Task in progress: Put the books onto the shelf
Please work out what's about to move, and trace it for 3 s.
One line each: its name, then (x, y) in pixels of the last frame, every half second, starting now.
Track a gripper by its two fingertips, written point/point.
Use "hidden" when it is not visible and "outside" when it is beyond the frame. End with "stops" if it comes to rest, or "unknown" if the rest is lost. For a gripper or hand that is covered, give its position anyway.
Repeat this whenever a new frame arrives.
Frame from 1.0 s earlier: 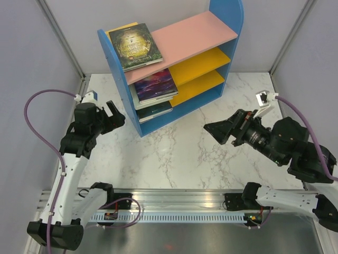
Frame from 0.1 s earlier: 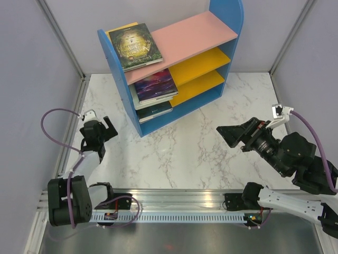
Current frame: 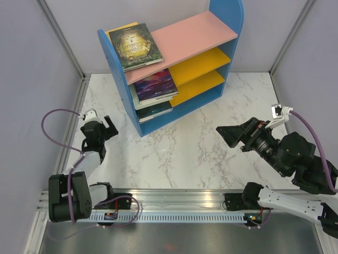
robot's left gripper: (98, 132)/(113, 126) (113, 121)/(128, 120) stops
robot's right gripper: (217, 126)/(230, 128) (207, 128)/(222, 129) (201, 125)/(220, 125) (218, 131)/(237, 127) (230, 126)/(247, 127) (230, 122)/(247, 123) (230, 121)/(247, 122)

